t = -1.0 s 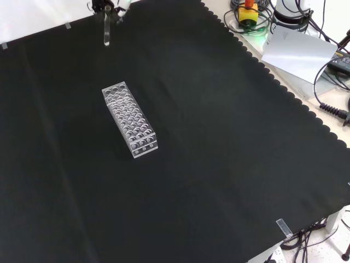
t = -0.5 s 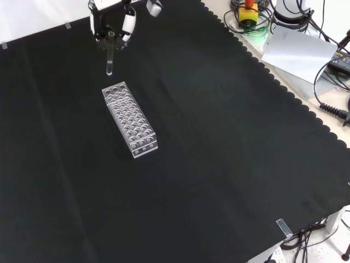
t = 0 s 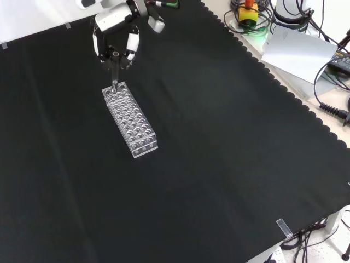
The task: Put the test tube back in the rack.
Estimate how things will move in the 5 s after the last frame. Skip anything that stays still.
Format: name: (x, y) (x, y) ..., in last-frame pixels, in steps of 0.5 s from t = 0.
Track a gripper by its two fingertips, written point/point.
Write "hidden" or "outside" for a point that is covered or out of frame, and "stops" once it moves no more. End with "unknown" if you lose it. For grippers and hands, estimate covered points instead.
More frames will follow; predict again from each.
clear glass test tube: (115, 73) (118, 87) (121, 98) (125, 109) (129, 118) (130, 122) (129, 125) (128, 128) (128, 132) (129, 135) (128, 137)
black and white robot gripper: (111, 65)/(120, 64) (114, 79)/(122, 77) (117, 90)/(126, 88) (121, 102)/(130, 100) (124, 112)/(133, 109) (125, 115)/(134, 112) (123, 120)/(132, 115) (121, 124)/(130, 119) (122, 128)/(130, 123) (123, 130)/(131, 125) (114, 134)/(133, 127)

